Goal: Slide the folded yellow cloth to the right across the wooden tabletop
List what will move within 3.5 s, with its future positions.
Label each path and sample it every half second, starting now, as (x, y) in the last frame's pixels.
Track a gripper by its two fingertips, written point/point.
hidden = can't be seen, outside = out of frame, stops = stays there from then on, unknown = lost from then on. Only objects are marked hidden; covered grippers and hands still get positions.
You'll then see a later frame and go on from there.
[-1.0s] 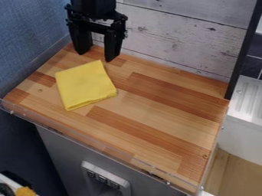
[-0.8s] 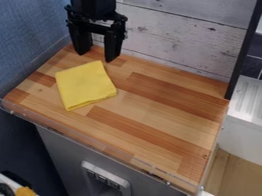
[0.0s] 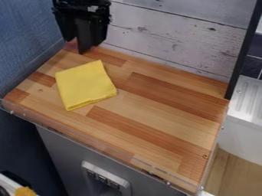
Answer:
folded yellow cloth: (85, 85) (85, 85) (85, 85) (85, 85) (85, 85) (89, 85) (108, 86) (131, 91)
black robot gripper: (69, 41)/(96, 45) (66, 38)/(90, 41) (68, 53)/(74, 53) (73, 69)/(77, 70) (77, 79)/(81, 80) (84, 85)/(87, 85) (103, 85)/(107, 86) (127, 90)/(130, 90)

